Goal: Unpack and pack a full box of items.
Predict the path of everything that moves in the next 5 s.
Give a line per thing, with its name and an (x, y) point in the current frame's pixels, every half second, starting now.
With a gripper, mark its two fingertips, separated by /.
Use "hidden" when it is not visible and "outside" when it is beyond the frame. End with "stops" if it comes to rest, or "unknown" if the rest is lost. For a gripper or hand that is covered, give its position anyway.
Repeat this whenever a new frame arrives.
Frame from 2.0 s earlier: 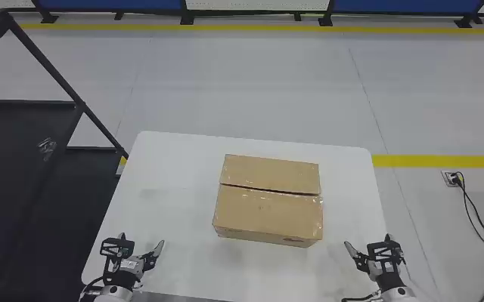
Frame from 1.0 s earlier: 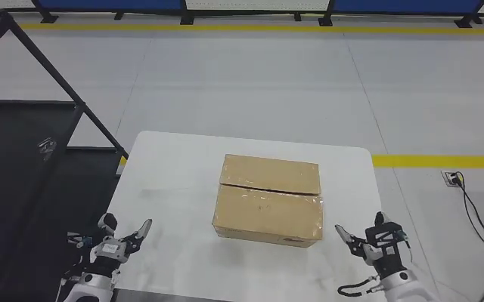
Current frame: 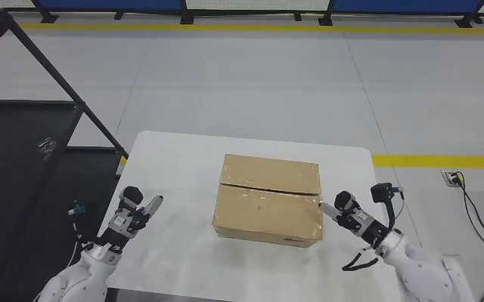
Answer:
cardboard box: (268, 200) (268, 200) (267, 200) (266, 209) (265, 214) (265, 214) (265, 214) (265, 214) (266, 210) stops
robot's left gripper: (132, 189)/(161, 198) (141, 188)/(166, 198) (153, 185)/(179, 198) (168, 192)/(194, 213) (187, 206)/(215, 237) (188, 204)/(216, 232) (190, 206)/(218, 238) (191, 209)/(220, 241) (192, 212)/(221, 246) stops
robot's right gripper: (319, 206)/(339, 196) (316, 209)/(321, 199) (331, 217)/(317, 199) (313, 277)/(306, 234) (320, 279)/(310, 238) (337, 232)/(315, 212) (319, 194)/(304, 209) (309, 168)/(298, 191) (315, 125)/(305, 145) (313, 128)/(303, 147) (300, 113)/(302, 136)

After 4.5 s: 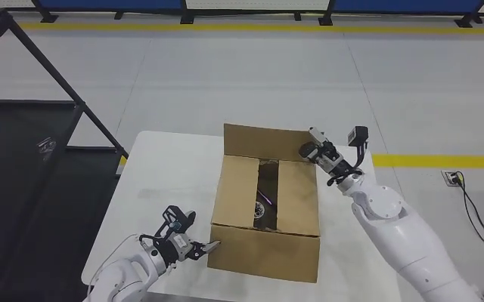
cardboard box: (266, 205) (266, 206) (266, 208) (266, 206) (265, 205) (261, 205) (258, 206) (258, 206) (258, 206) (255, 206) (251, 205)
round metal part with holes: (257, 210) (257, 210) (257, 210) (256, 210) (255, 211) (251, 212) stops
robot's left gripper: (190, 211)/(220, 243) (189, 213)/(219, 245) (190, 219)/(219, 251) (175, 206)/(204, 234) (151, 197)/(179, 214) (149, 200)/(176, 216) (141, 200)/(168, 217) (151, 203)/(179, 224) (171, 208)/(205, 241) (166, 195)/(203, 217) (144, 203)/(180, 220)
robot's right gripper: (313, 128)/(303, 147) (300, 113)/(302, 136) (297, 120)/(304, 146) (327, 114)/(316, 136) (326, 144)/(320, 165) (320, 138)/(314, 158) (260, 160)/(271, 176) (234, 167)/(248, 184) (222, 150)/(227, 171) (203, 155)/(204, 178) (226, 145)/(220, 167)

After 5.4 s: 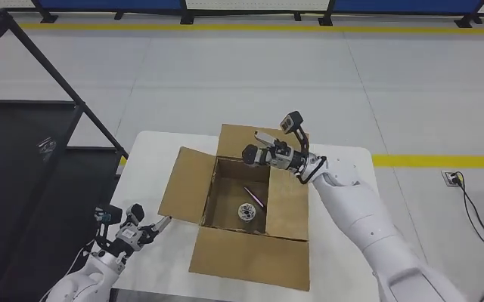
robot's left gripper: (136, 206)/(170, 217) (131, 203)/(165, 209) (127, 194)/(161, 203) (141, 183)/(173, 216) (219, 177)/(245, 199) (224, 184)/(249, 203) (244, 197)/(270, 204) (256, 197)/(279, 199) (269, 202)/(289, 203) (275, 193)/(291, 196) (292, 193)/(310, 204)
robot's right gripper: (259, 132)/(244, 153) (294, 136)/(267, 151) (305, 137)/(275, 152) (326, 135)/(291, 148) (378, 155)/(333, 159) (379, 157)/(334, 160) (397, 170)/(350, 170) (407, 174)/(357, 172) (410, 177)/(359, 173) (415, 179)/(362, 174) (435, 186)/(376, 178)

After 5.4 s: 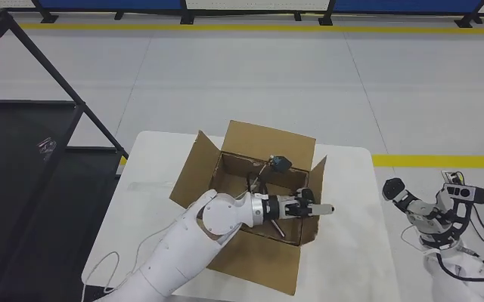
round metal part with holes: hidden hidden hidden (244, 210) (244, 210) (244, 210) (244, 210) (244, 210) (242, 203) (279, 194) (341, 196)
robot's left gripper: (310, 197)/(333, 209) (319, 209)/(349, 221) (322, 208)/(354, 219) (303, 174)/(327, 187) (178, 168)/(176, 182) (125, 191)/(104, 204) (112, 187)/(80, 196) (104, 188)/(68, 195) stops
robot's right gripper: (448, 192)/(386, 181) (470, 202)/(403, 188) (472, 198)/(405, 190) (436, 193)/(385, 181) (293, 183)/(307, 172) (251, 198)/(280, 181) (236, 215)/(266, 187) (230, 222)/(257, 195) (233, 214)/(246, 201) (250, 188)/(266, 177) (346, 190)/(367, 192)

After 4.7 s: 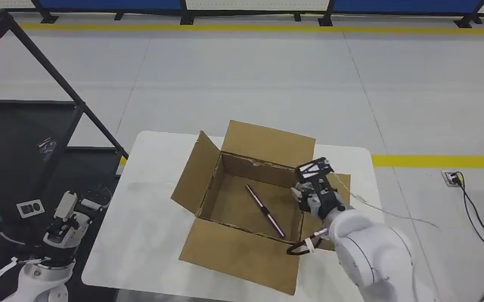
cardboard box: (256, 204) (256, 204) (256, 204) (256, 204) (256, 204) (256, 204) (256, 204) (256, 204) (256, 204) (256, 204) (243, 205)
round metal part with holes: (304, 191) (366, 199) stops
metal rod with black band: (265, 211) (265, 211) (265, 211) (265, 211) (265, 211) (265, 211) (265, 211) (265, 211) (265, 211) (265, 211) (253, 211)
robot's left gripper: (104, 188)/(68, 195) (104, 188)/(68, 195) (104, 188)/(68, 195) (104, 188)/(68, 195) (104, 188)/(68, 195) (104, 188)/(68, 195) (104, 188)/(69, 195) (149, 195)/(153, 198) (166, 183)/(187, 190) (181, 183)/(181, 183) (163, 185)/(164, 185)
robot's right gripper: (293, 189)/(314, 181) (355, 192)/(374, 197) (356, 199)/(373, 204) (351, 195)/(375, 202) (359, 178)/(404, 191) (278, 193)/(321, 171) (242, 208)/(272, 182) (238, 205)/(270, 180) (247, 212)/(281, 188) stops

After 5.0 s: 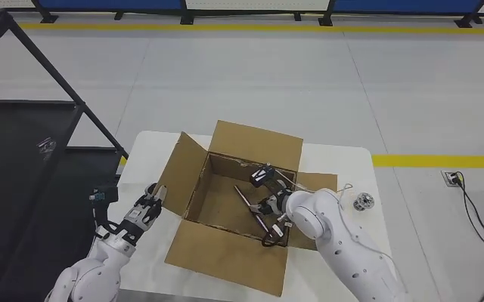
metal rod with black band: (253, 211) (248, 213) (252, 213) (252, 213) (252, 213) (252, 213) (257, 206) (265, 196) (273, 185) (332, 209) (353, 227)
robot's left gripper: (163, 185)/(164, 185) (155, 191)/(155, 191) (156, 196)/(160, 196) (139, 200)/(163, 201) (139, 200)/(162, 201) (138, 201)/(161, 202) (137, 201)/(159, 202) (136, 201)/(159, 202) (141, 201)/(164, 204) stops
robot's right gripper: (249, 210)/(280, 185) (239, 216)/(268, 188) (240, 220)/(266, 194) (242, 216)/(255, 202) (245, 215)/(254, 206) (244, 217)/(253, 209) (248, 216)/(250, 213) (237, 203)/(240, 200) (267, 178)/(271, 176) (349, 202)/(353, 202) (345, 230)/(349, 229)

